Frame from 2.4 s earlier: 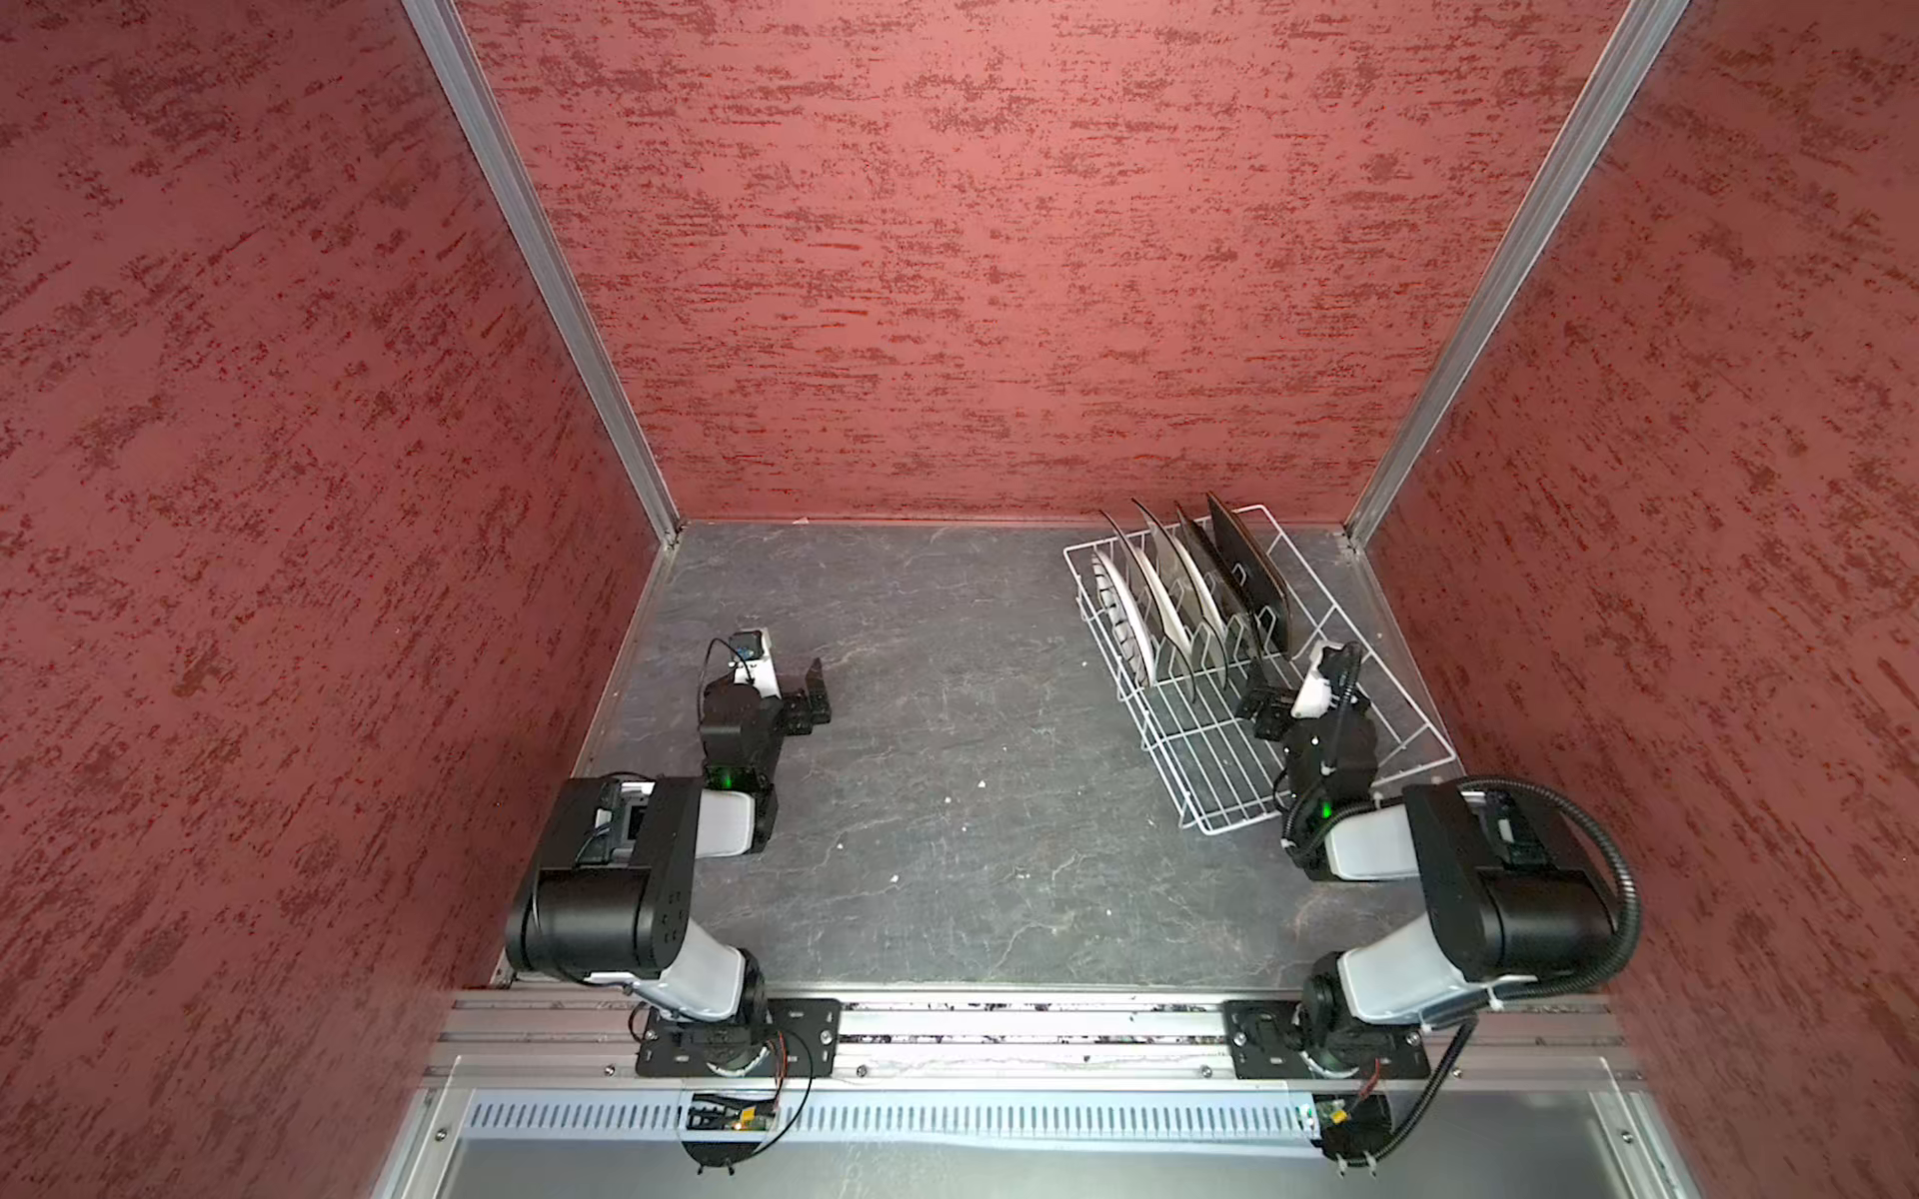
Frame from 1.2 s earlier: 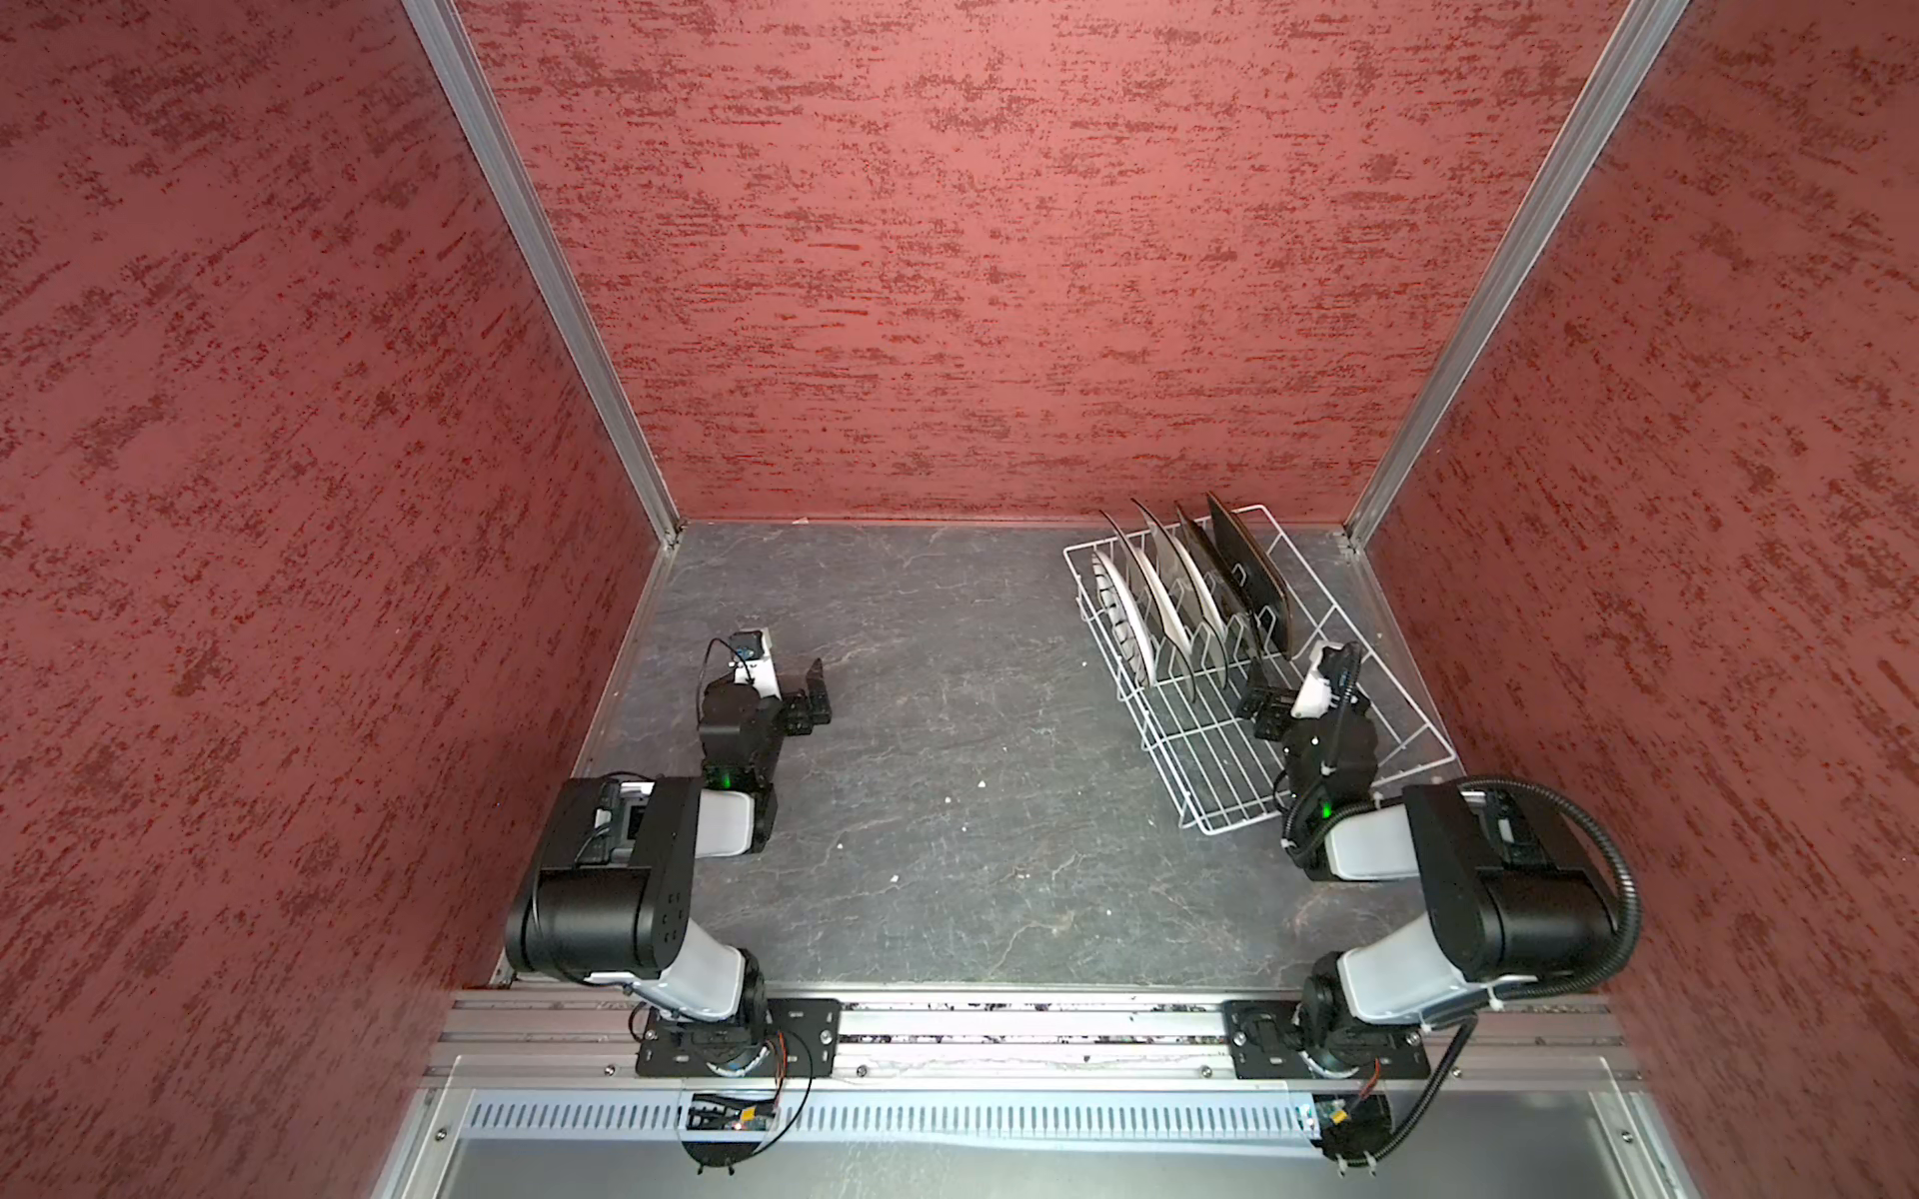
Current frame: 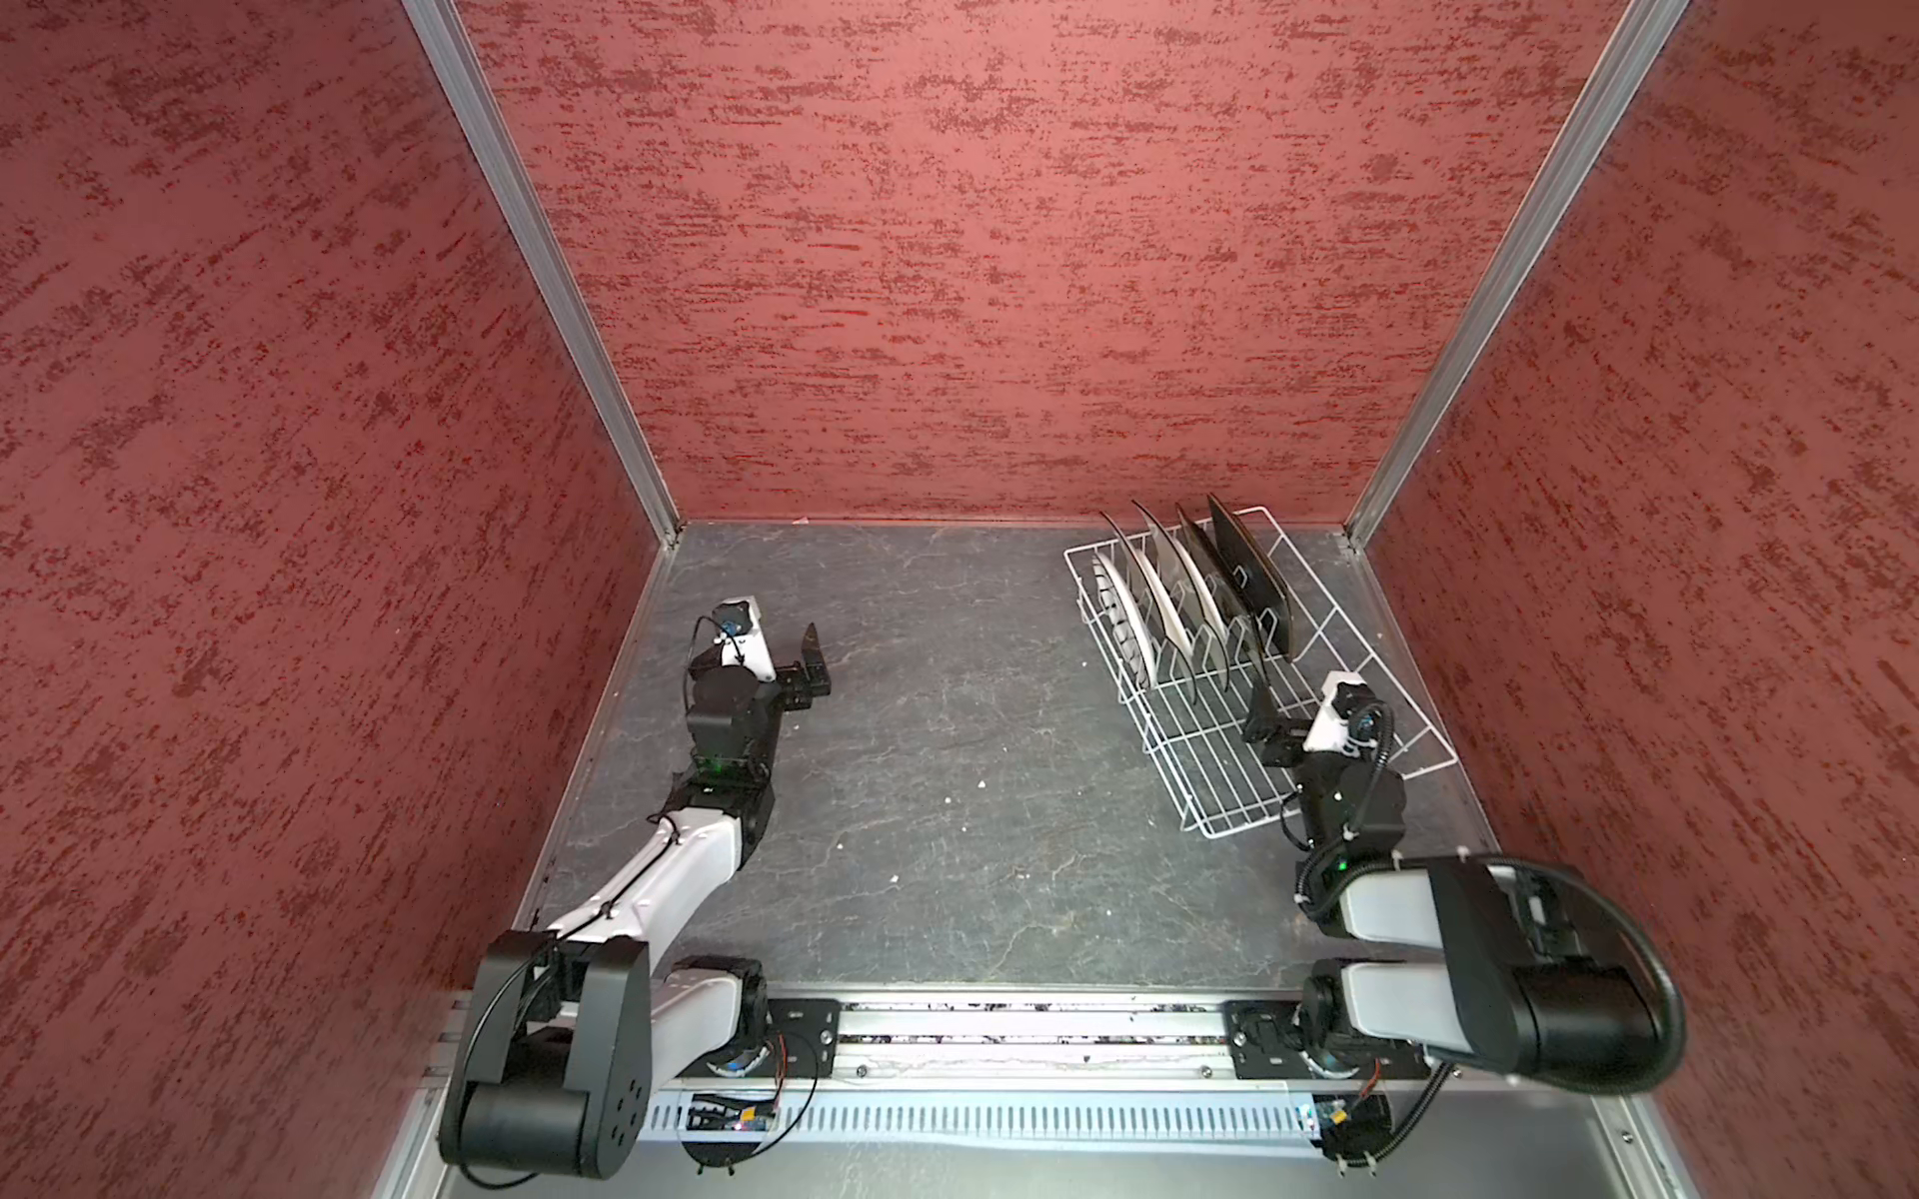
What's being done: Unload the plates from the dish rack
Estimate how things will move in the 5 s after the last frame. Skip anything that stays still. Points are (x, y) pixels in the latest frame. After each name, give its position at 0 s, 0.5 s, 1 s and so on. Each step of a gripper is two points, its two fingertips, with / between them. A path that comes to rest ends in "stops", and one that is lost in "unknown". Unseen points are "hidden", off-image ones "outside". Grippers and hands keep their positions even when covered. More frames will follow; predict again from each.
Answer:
robot's left gripper: (737, 636)/(813, 627) (839, 642)/(916, 648) (917, 692)/(990, 706) (913, 713)/(986, 720) (910, 724)/(982, 728) (909, 727)/(981, 731) (908, 727)/(980, 729) (907, 731)/(979, 732) stops
robot's right gripper: (1259, 677)/(1335, 683) (1299, 641)/(1383, 650) (1227, 608)/(1310, 612) (1117, 618)/(1200, 602) (1126, 637)/(1173, 619) (1141, 621)/(1181, 603) (1147, 618)/(1179, 603) (1153, 623)/(1176, 612) (1157, 618)/(1175, 609) stops

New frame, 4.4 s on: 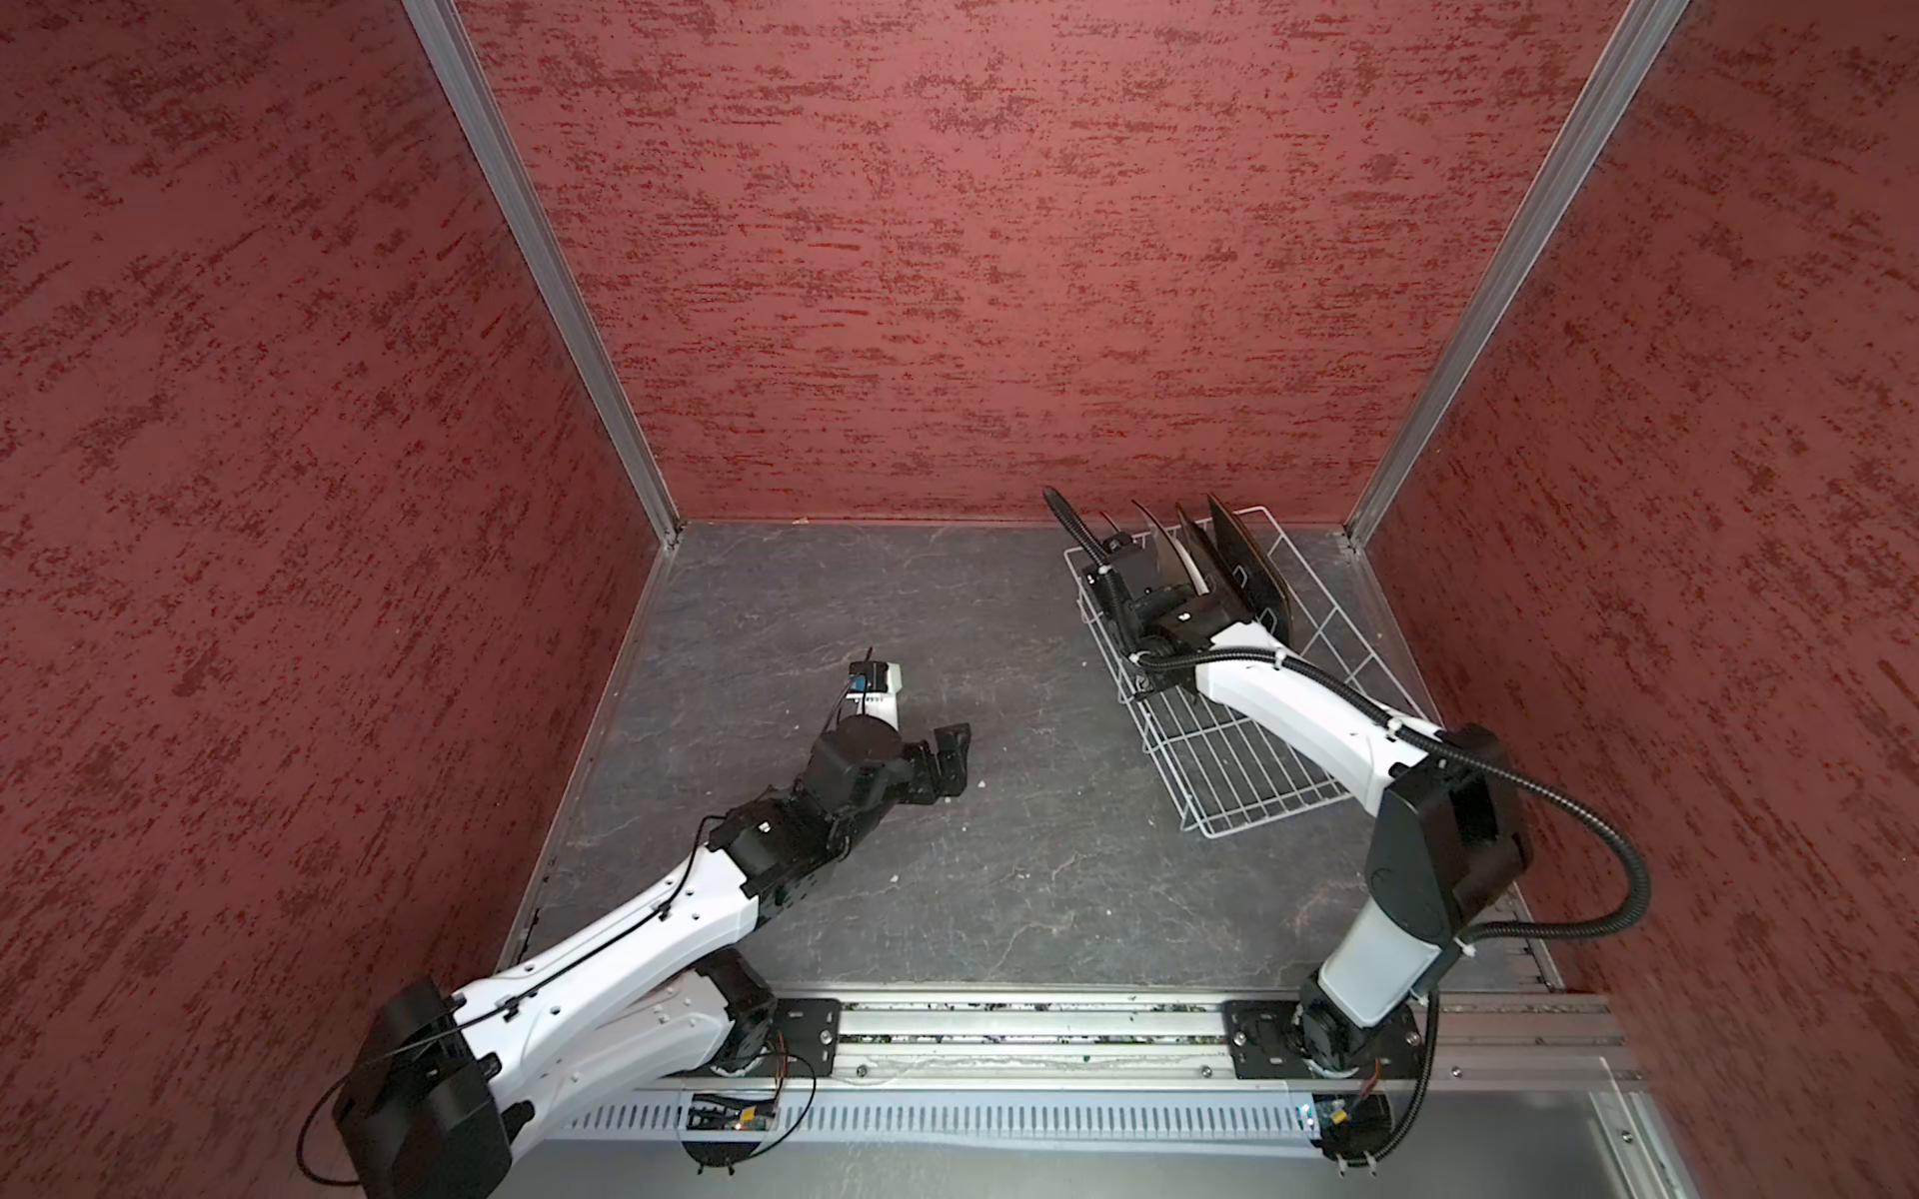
white square plate: (1154, 594) (1154, 594) (1152, 594) (1151, 594) (1151, 594) (1150, 594) (1151, 592) (1163, 585) (1171, 576) (1167, 565) (1156, 553)
robot's right gripper: (1166, 616)/(1176, 611) (1171, 617)/(1177, 614) (1168, 618)/(1171, 617) (1167, 619)/(1170, 617) (1165, 619)/(1168, 617) (1166, 615)/(1169, 614) (1170, 613)/(1173, 611) (1187, 605)/(1190, 604) (1191, 596)/(1195, 595) (1184, 587)/(1187, 585) (1173, 571)/(1177, 570)

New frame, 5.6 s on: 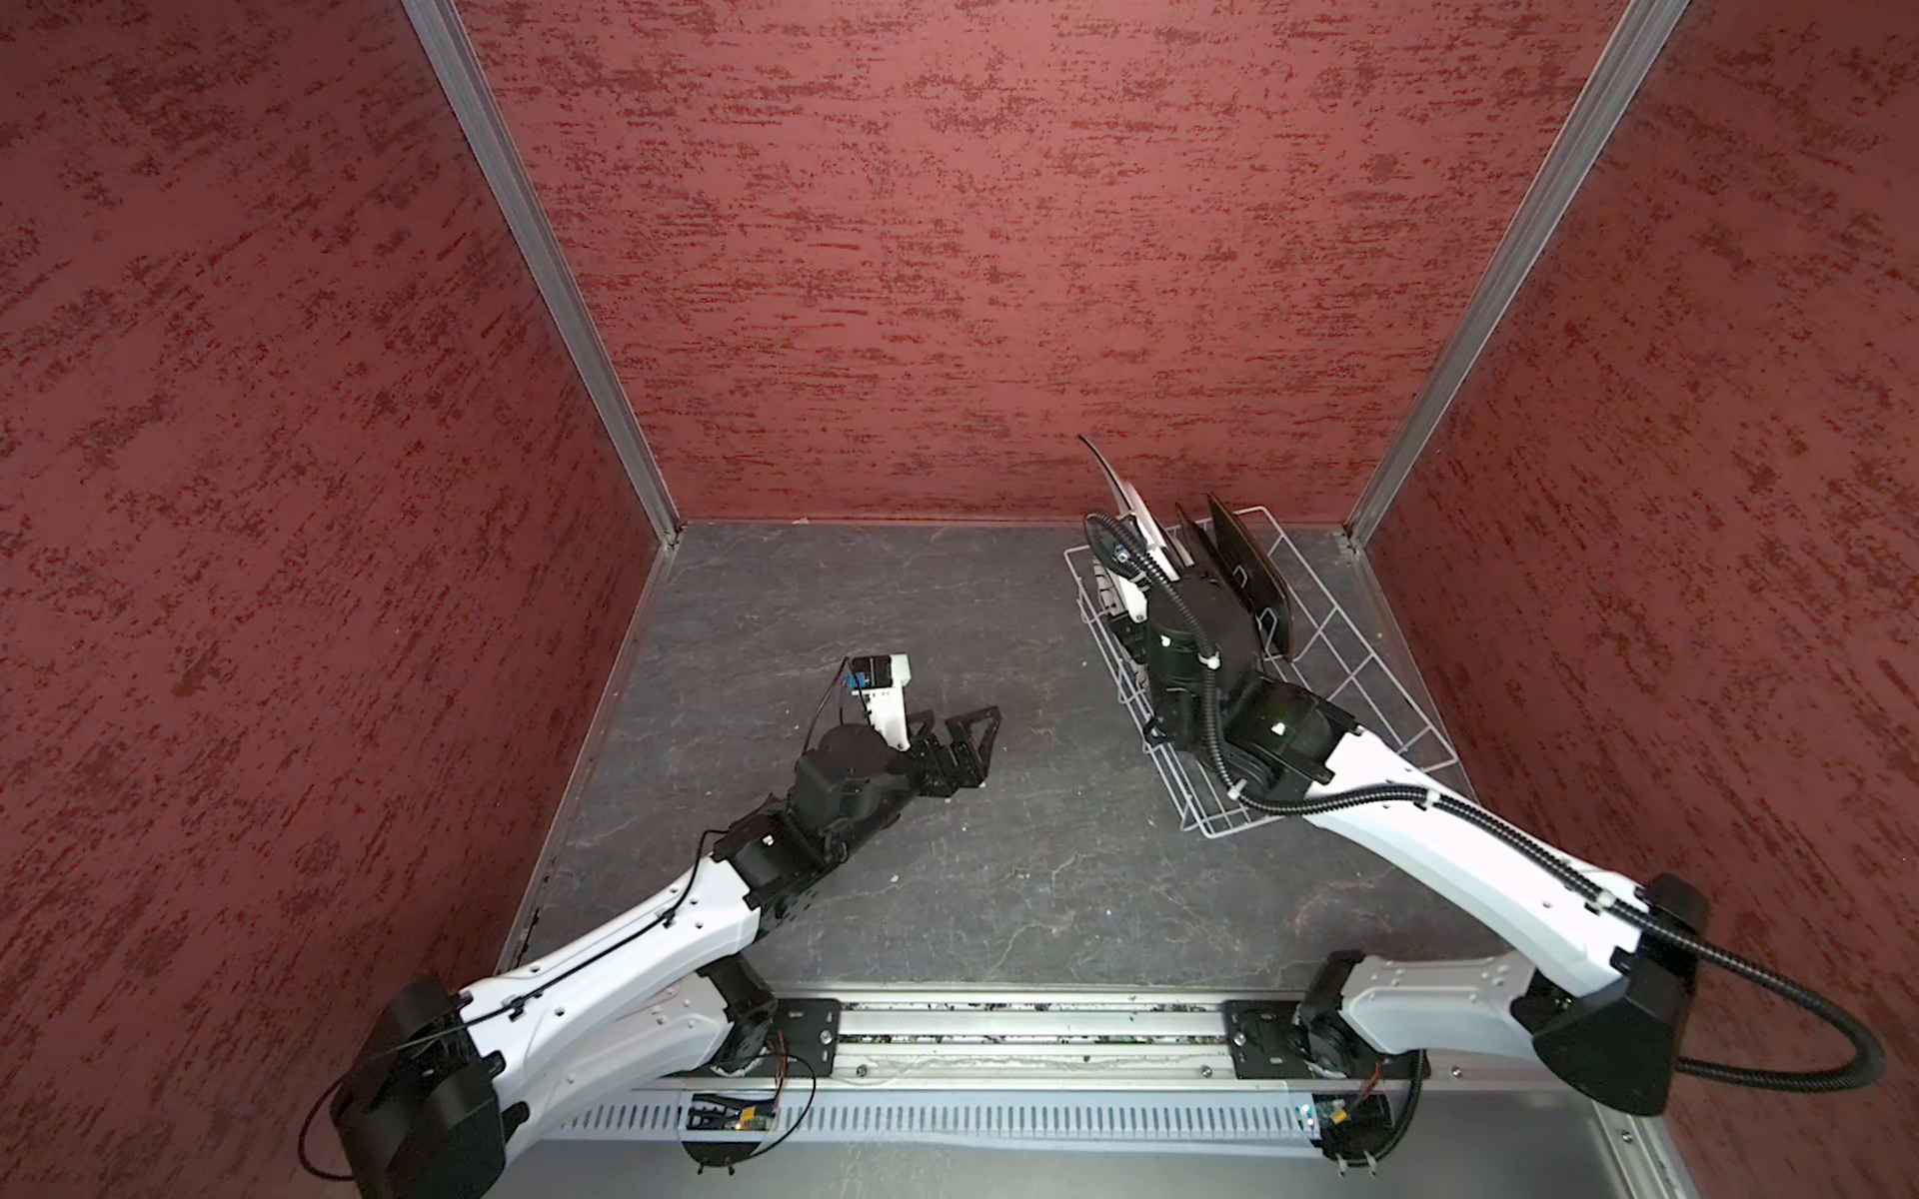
white square plate: (1142, 537) (1121, 522) (1057, 537) (995, 592) (997, 600) (978, 618) (961, 639) (953, 642) (950, 647) (948, 657) (924, 634)
robot's left gripper: (937, 716)/(998, 714) (952, 694)/(997, 693) (938, 687)/(967, 676) (919, 689)/(941, 680) (896, 691)/(911, 677) (902, 681)/(910, 668) (905, 672)/(908, 665) (908, 671)/(909, 667) (905, 670)/(906, 668) (902, 678)/(903, 676) (881, 671)/(881, 669)
robot's right gripper: (1156, 557)/(1160, 555) (1146, 539)/(1151, 537) (1120, 542)/(1124, 540) (1061, 600)/(1064, 600) (1073, 607)/(1076, 607) (1060, 616)/(1062, 617) (1044, 633)/(1045, 634) (1043, 637)/(1043, 638) (1036, 635)/(1037, 636) (1085, 611)/(1079, 631) (1182, 622)/(1175, 639)

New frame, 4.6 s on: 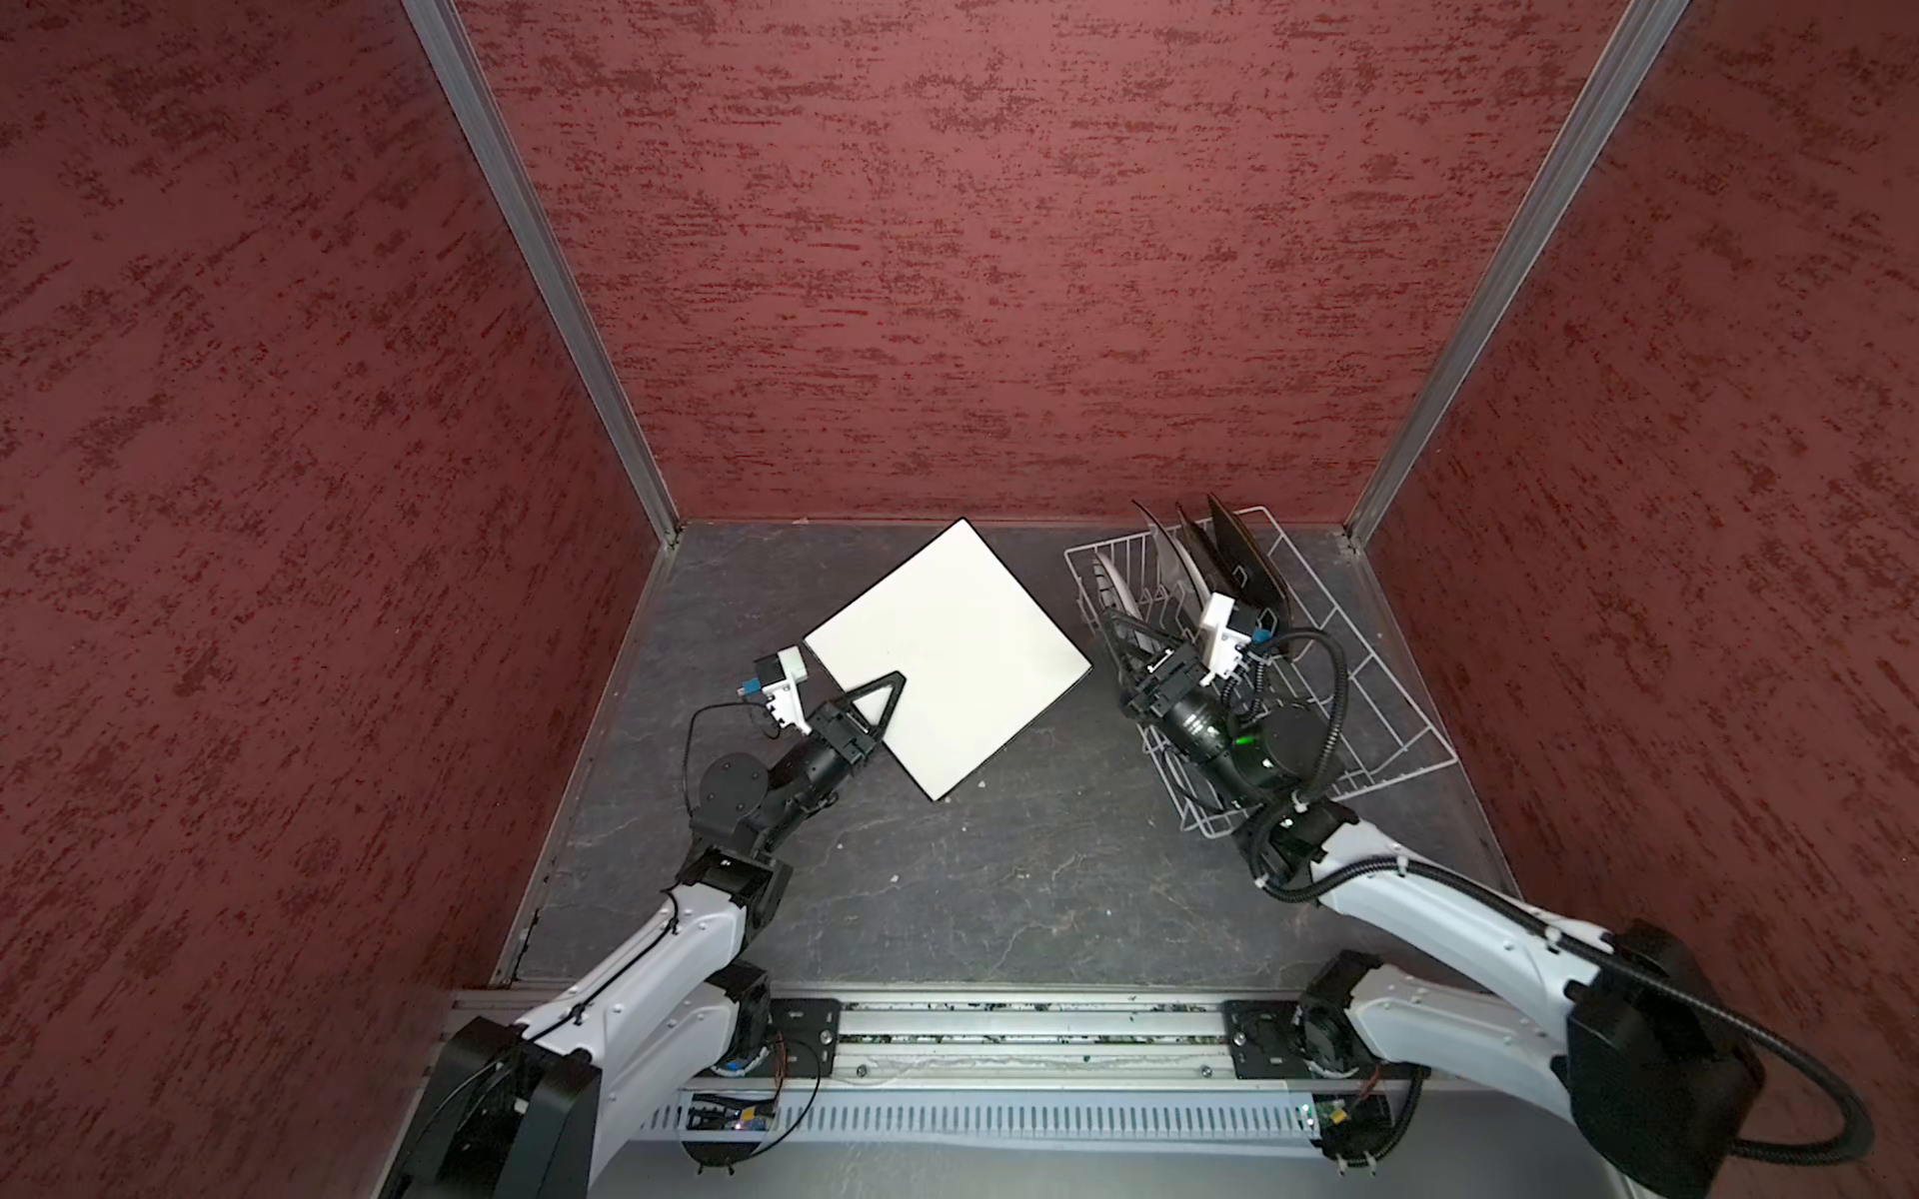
white square plate: (948, 659) (918, 628) (863, 610) (784, 621) (757, 628) (747, 617) (748, 616) (750, 623) (753, 631) stops
robot's left gripper: (900, 679)/(901, 676) (874, 660)/(874, 657) (830, 644)/(830, 639) (764, 660)/(764, 653) (741, 673)/(741, 666) (733, 655)/(732, 649) (736, 654)/(734, 648) (737, 659)/(735, 652) (738, 664)/(736, 657) (736, 665)/(732, 642) (741, 687)/(734, 637)
robot's right gripper: (1106, 613)/(1098, 634) (1188, 617)/(1187, 636) (1176, 591)/(1191, 612) (1135, 580)/(1162, 601) (1128, 571)/(1154, 589) (1101, 557)/(1128, 576) (1098, 558)/(1126, 578) (1096, 560)/(1125, 581) (1099, 565)/(1126, 585) (1113, 569)/(1142, 590) (1126, 571)/(1156, 592)

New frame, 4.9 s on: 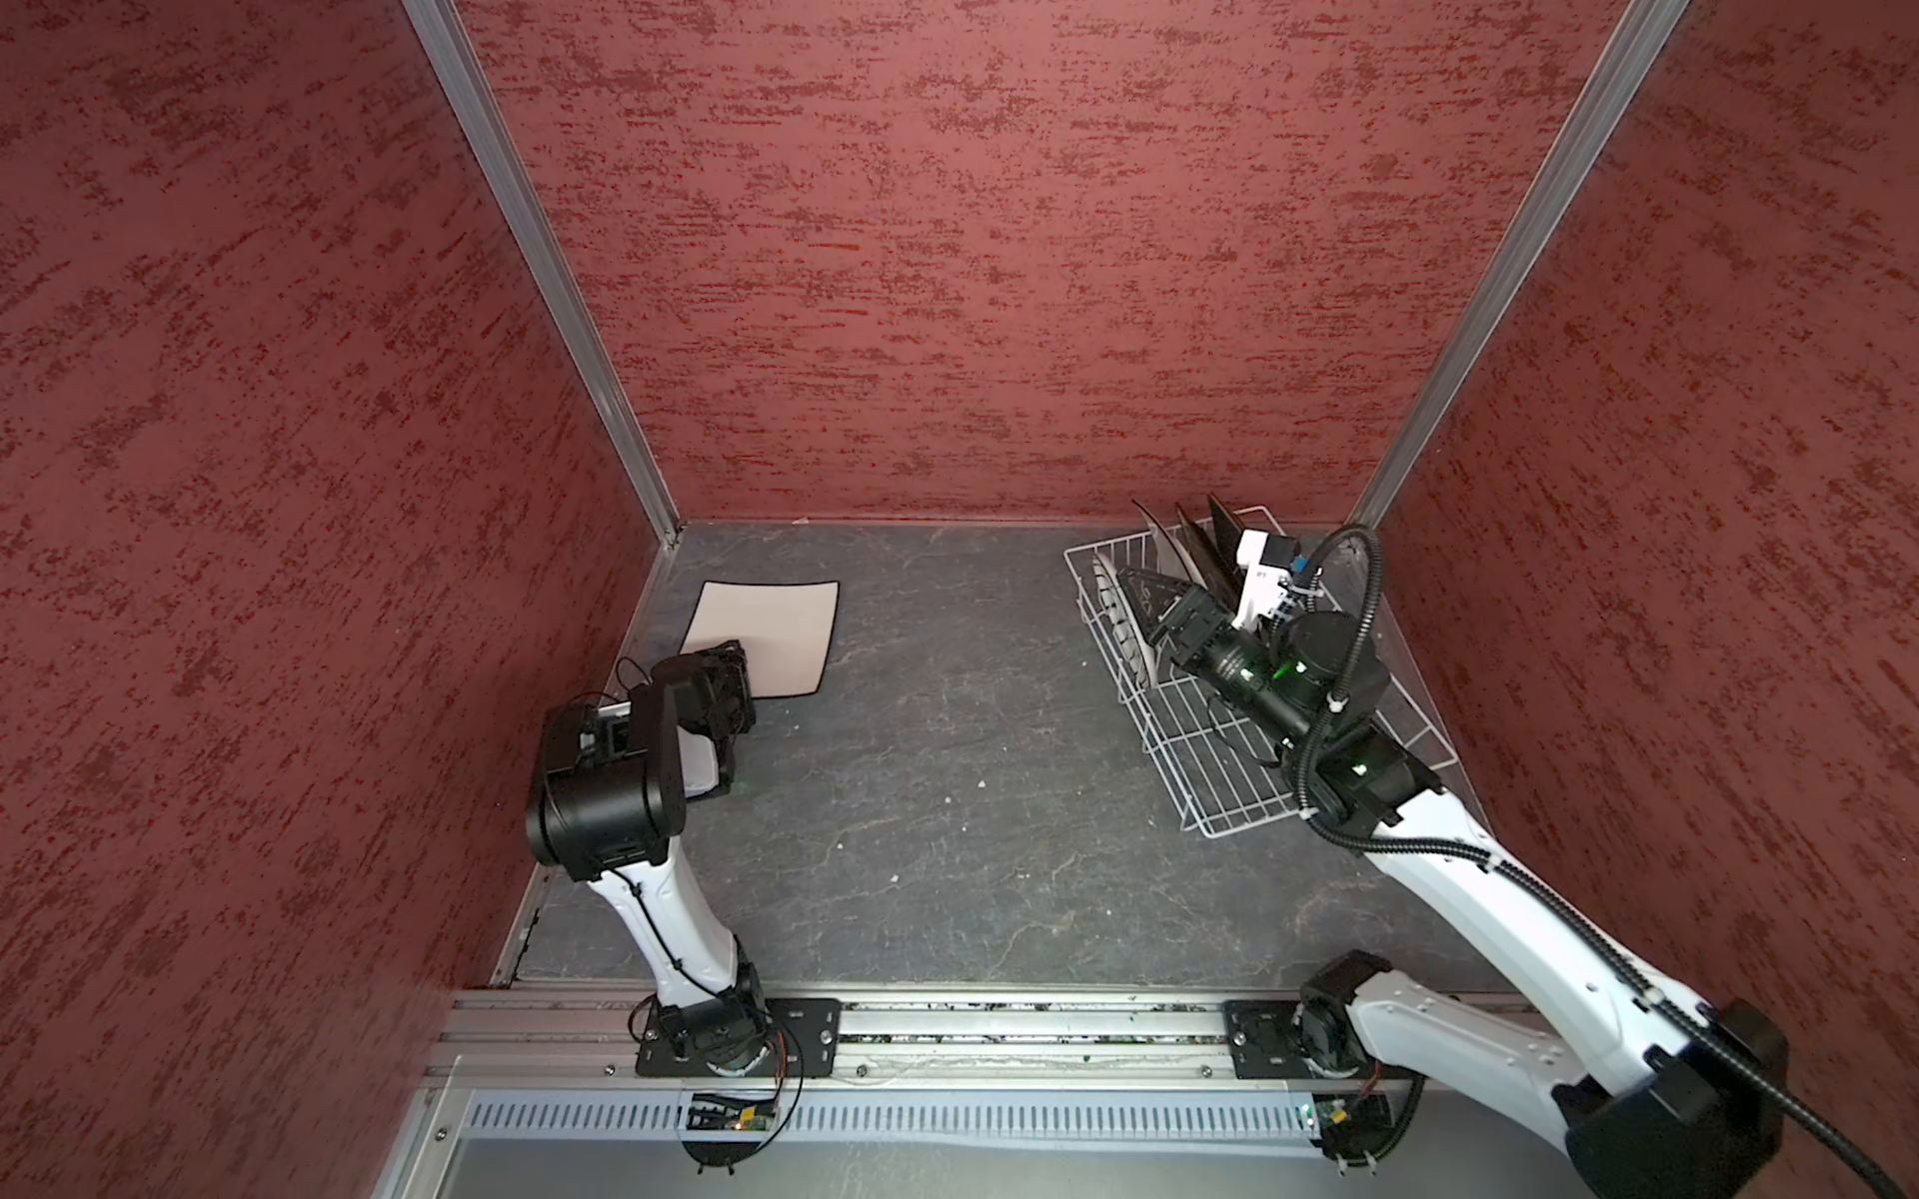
robot's left gripper: (742, 684)/(735, 642) (740, 697)/(733, 637) (729, 714)/(724, 651) (753, 708)/(764, 647) (844, 711)/(884, 671) (865, 707)/(912, 675) (882, 695)/(930, 667) stops
robot's right gripper: (1122, 572)/(1153, 593) (1128, 581)/(1159, 602) (1136, 589)/(1169, 609) (1168, 608)/(1234, 616) (1185, 650)/(1253, 653) (1185, 648)/(1246, 644) (1184, 629)/(1236, 621) (1189, 614)/(1227, 605) (1192, 612)/(1214, 605) stops

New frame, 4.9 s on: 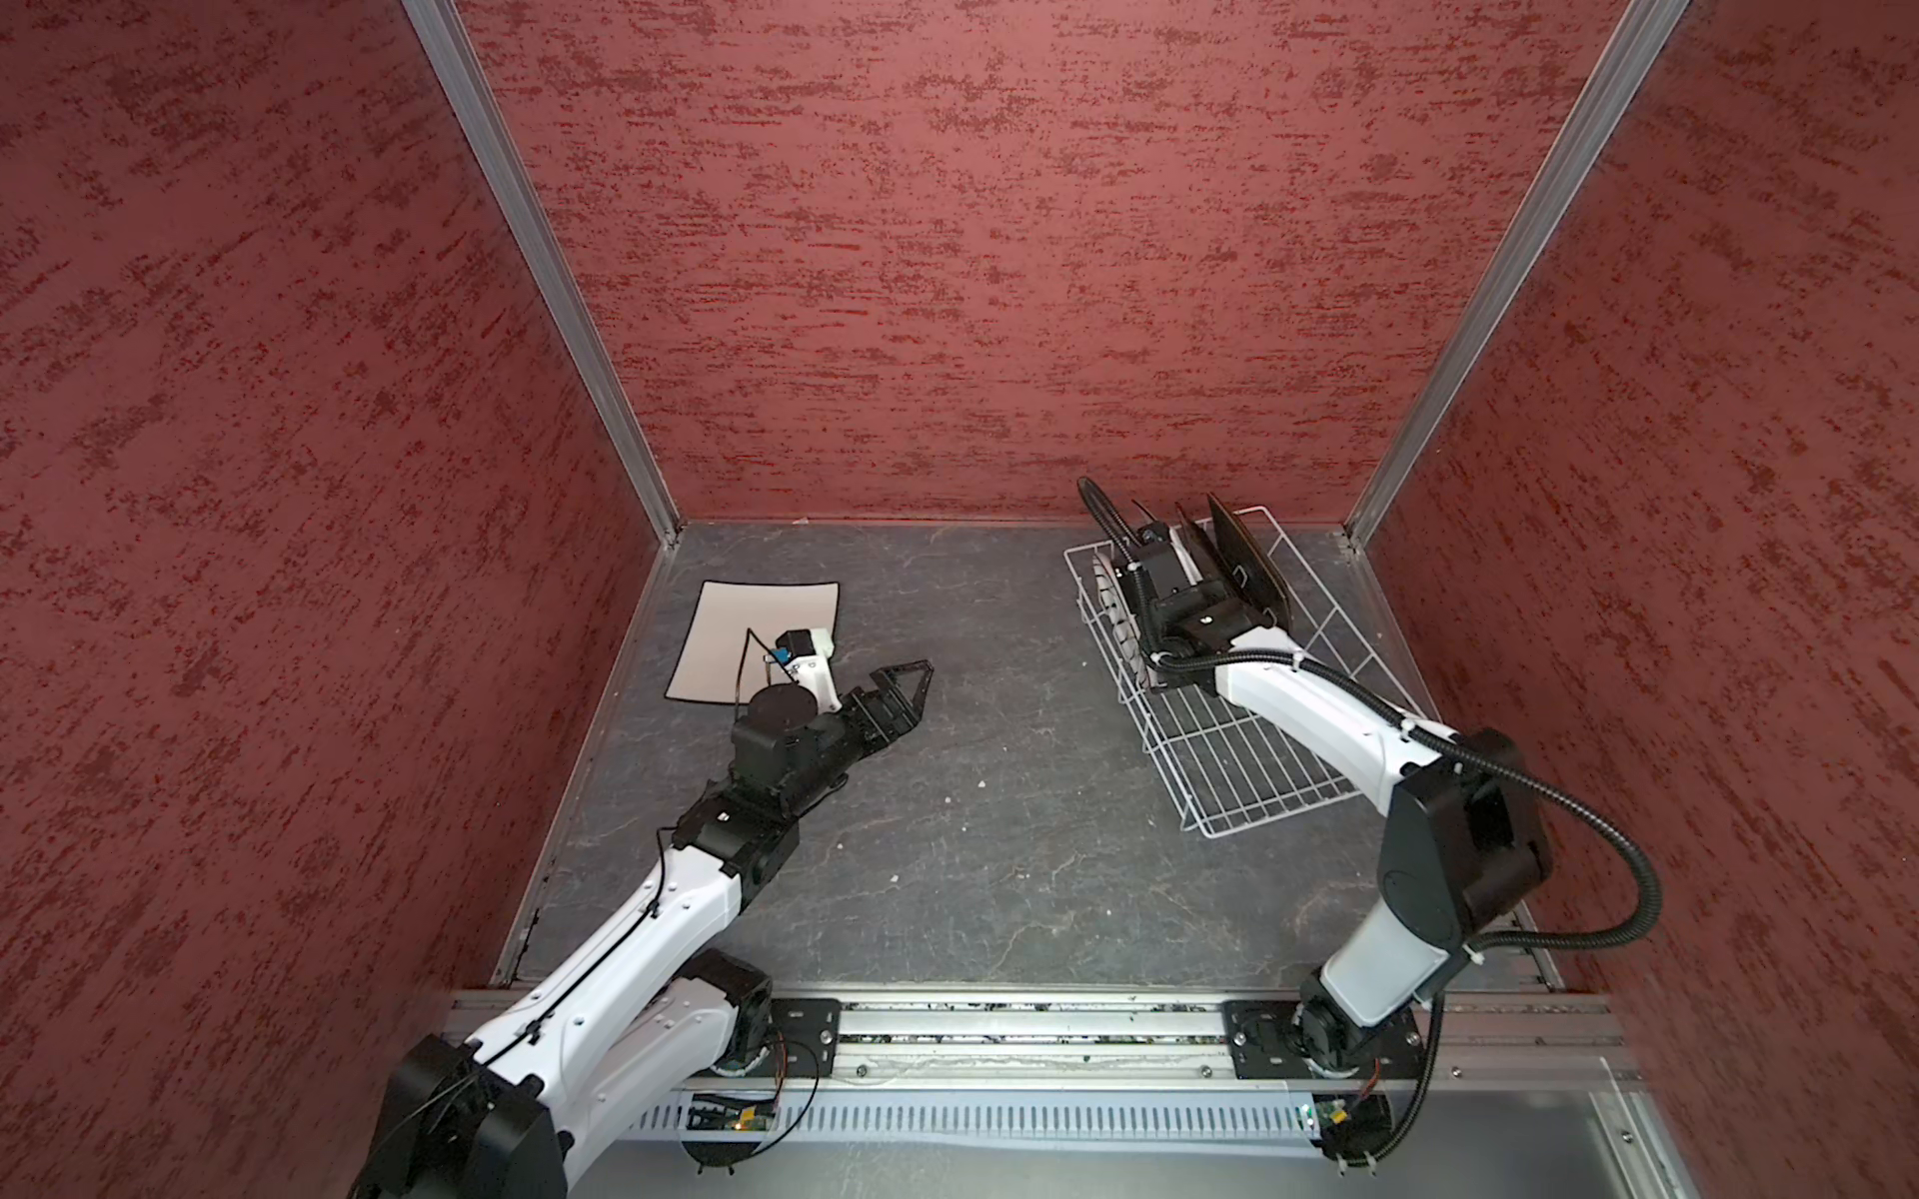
white square plate: (1184, 582) (1182, 582) (1181, 582) (1181, 582) (1197, 579) (1197, 570) (1190, 558) (1173, 537) (1151, 521) (1106, 522) (1062, 554)
robot's left gripper: (883, 695)/(929, 668) (884, 704)/(929, 674) (884, 704)/(929, 674) (884, 707)/(929, 676) (889, 709)/(933, 678) (892, 710)/(936, 680) (893, 711)/(937, 680) (899, 702)/(939, 669) (926, 681)/(951, 650) (932, 664)/(943, 634) (945, 661)/(953, 635)
robot's right gripper: (1197, 604)/(1213, 598) (1203, 605)/(1209, 603) (1201, 607)/(1205, 605) (1201, 604)/(1205, 602) (1208, 601)/(1212, 600) (1208, 587)/(1211, 586) (1201, 573)/(1204, 572) (1192, 562)/(1196, 560) (1164, 548)/(1168, 547) (1136, 544)/(1140, 543) (1105, 558)/(1110, 557)

